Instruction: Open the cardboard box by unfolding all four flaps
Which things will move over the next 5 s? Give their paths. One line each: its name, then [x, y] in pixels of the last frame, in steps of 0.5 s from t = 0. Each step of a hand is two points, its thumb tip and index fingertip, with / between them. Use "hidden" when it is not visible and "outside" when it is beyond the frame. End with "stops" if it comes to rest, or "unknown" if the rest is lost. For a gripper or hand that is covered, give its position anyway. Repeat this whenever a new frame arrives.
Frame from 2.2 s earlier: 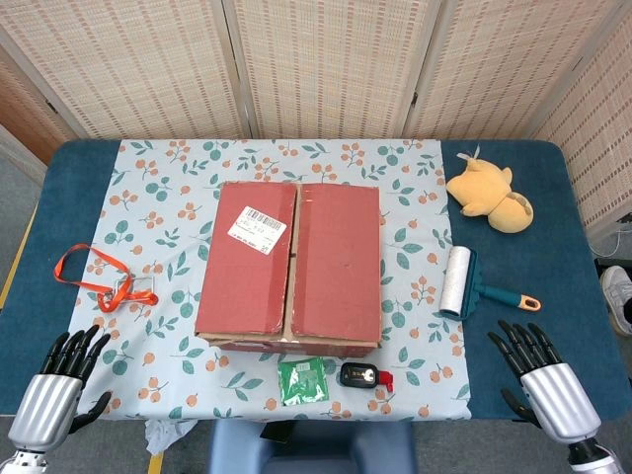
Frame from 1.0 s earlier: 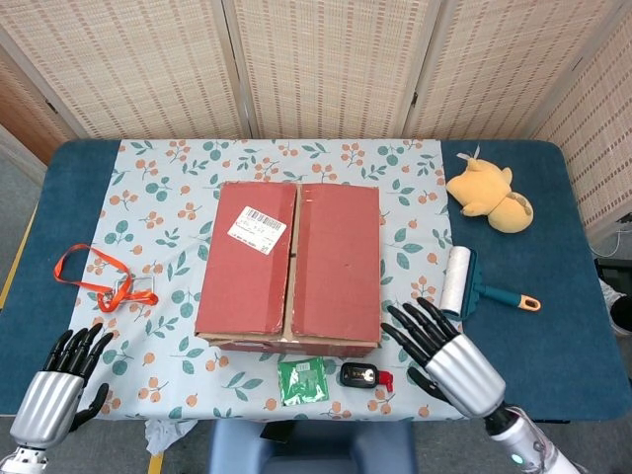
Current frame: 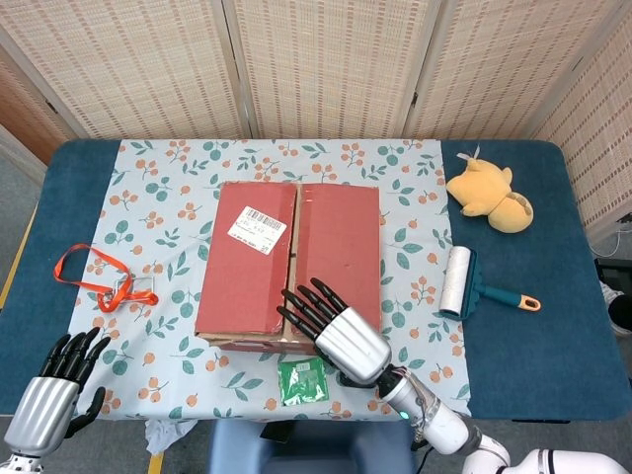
red cardboard box: [291, 268] [291, 268] [291, 268] [291, 265] [298, 264] [299, 268] stops
left hand: [102, 388]/[109, 338] [95, 390]/[100, 340] [94, 390]/[99, 340] [89, 390]/[93, 340] [93, 392]/[98, 341] [118, 397]/[126, 346] [162, 392]/[175, 338] [200, 364]/[219, 316] [225, 341]/[242, 288] [251, 332]/[266, 276] [257, 333]/[273, 278]
right hand: [314, 350]/[278, 308] [301, 338]/[266, 297] [298, 332]/[264, 291] [309, 314]/[274, 270] [389, 315]/[364, 267] [479, 346]/[471, 301] [511, 400]/[497, 352] [527, 402]/[514, 351] [530, 399]/[518, 347] [536, 395]/[524, 342] [539, 397]/[528, 344]

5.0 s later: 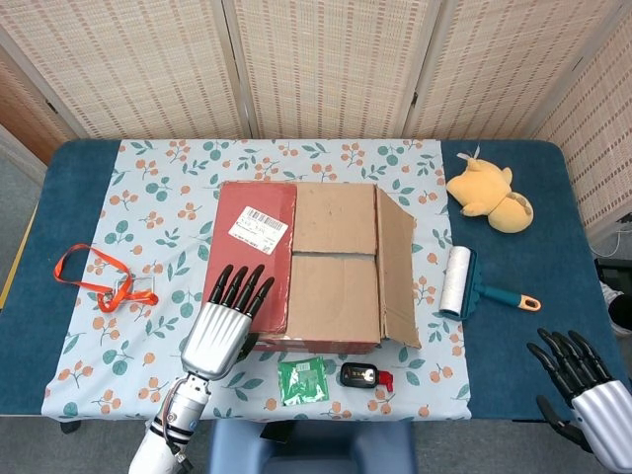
left hand: [257, 333]/[273, 278] [264, 333]/[283, 280] [273, 324]/[293, 272] [241, 309]/[256, 254] [199, 293]/[206, 234] [113, 293]/[103, 234] [118, 344]/[106, 286] [101, 367]/[86, 310] [74, 360]/[54, 301] [64, 360]/[41, 301] [61, 359]/[37, 300]
right hand: [539, 397]/[528, 344] [541, 398]/[530, 344] [545, 401]/[536, 348] [546, 400]/[537, 346] [546, 397]/[537, 343] [532, 388]/[522, 335] [464, 350]/[446, 299] [402, 307]/[376, 257] [345, 278]/[318, 231] [333, 262]/[307, 217] [331, 252]/[307, 208]

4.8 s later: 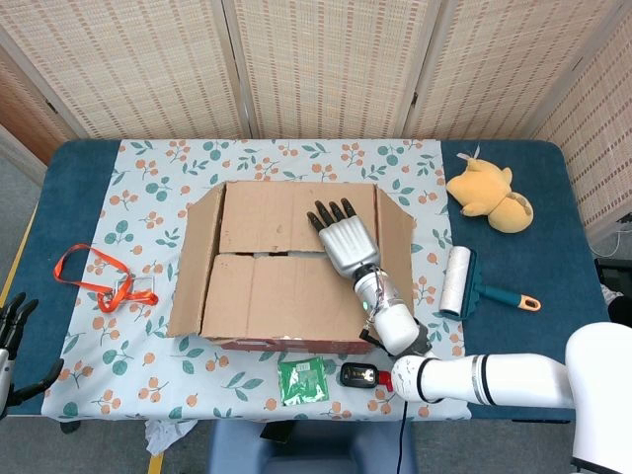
left hand: [61, 359]/[38, 300] [60, 359]/[36, 299] [60, 360]/[35, 299] [49, 354]/[20, 293] [44, 351]/[14, 290] [51, 353]/[26, 292] [62, 353]/[41, 294] [63, 353]/[42, 294] [63, 353]/[43, 293] [68, 354]/[49, 294] [74, 354]/[56, 294]
right hand: [332, 256]/[308, 213] [329, 247]/[305, 199] [335, 207]/[316, 156] [338, 166]/[324, 112] [337, 159]/[324, 107] [330, 222]/[314, 171] [338, 255]/[328, 204] [334, 255]/[326, 204] [330, 263]/[322, 214] [335, 266]/[326, 213] [347, 309]/[332, 242]

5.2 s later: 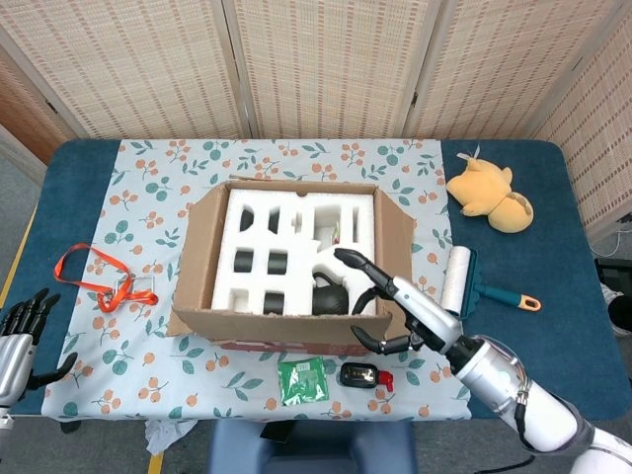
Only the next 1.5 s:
red cardboard box: [293, 266] [291, 297] [293, 286] [293, 286]
left hand: [76, 354]/[59, 294] [87, 358]/[73, 300] [90, 361]/[80, 301] [93, 361]/[83, 302]
right hand: [353, 327]/[335, 253] [385, 395]/[362, 324] [433, 384]/[412, 322] [500, 354]/[486, 303]

